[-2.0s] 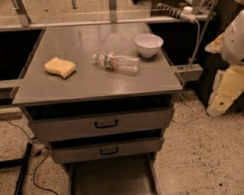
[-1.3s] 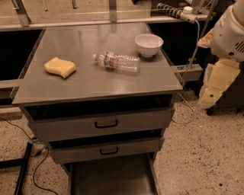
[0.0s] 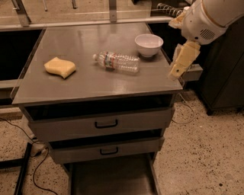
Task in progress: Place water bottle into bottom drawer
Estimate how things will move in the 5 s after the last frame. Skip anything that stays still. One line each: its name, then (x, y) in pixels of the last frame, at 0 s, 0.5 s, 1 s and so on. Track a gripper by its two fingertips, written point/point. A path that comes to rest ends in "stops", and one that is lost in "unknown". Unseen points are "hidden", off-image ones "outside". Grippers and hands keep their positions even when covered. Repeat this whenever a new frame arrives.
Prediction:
robot gripper with yellow fingers: (172, 78)/(169, 24) (168, 79)/(166, 25) (157, 78)/(153, 27) (145, 76)/(142, 29) (135, 77)/(130, 32) (128, 77)/(124, 35) (124, 78)/(121, 40) (122, 77)/(120, 45) (120, 76)/(119, 51) (119, 74)/(118, 55) (118, 72)/(118, 56)

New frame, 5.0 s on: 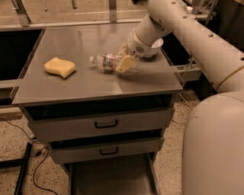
clear plastic water bottle: (116, 63) (117, 63) (119, 62) (124, 62) (130, 72) (138, 87) (143, 107) (140, 111) (136, 123) (133, 135) (133, 144)
robot gripper with yellow fingers: (118, 72)/(118, 56) (119, 72)/(119, 56) (121, 71)/(121, 55) (127, 72)/(127, 54) (133, 83)/(135, 64) (141, 100)/(144, 79) (146, 120)/(149, 99) (143, 124)/(146, 103) (138, 135)/(142, 115) (135, 147)/(138, 129) (134, 154)/(138, 137)

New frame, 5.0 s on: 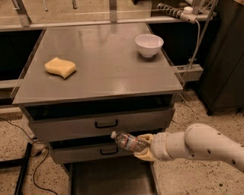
clear plastic water bottle: (133, 144) (133, 148) (132, 151) (130, 153) (129, 157) (130, 162) (130, 164) (126, 169) (122, 174) (121, 175) (122, 177)
robot gripper with yellow fingers: (134, 154)/(138, 137) (134, 158)/(137, 141) (132, 161)/(136, 145) (130, 162)/(134, 147) (130, 166)/(134, 152) (131, 171)/(134, 157) (132, 172)/(134, 159) (128, 177)/(130, 164) (125, 181)/(126, 169) (124, 183)/(126, 170) (124, 184)/(126, 172)

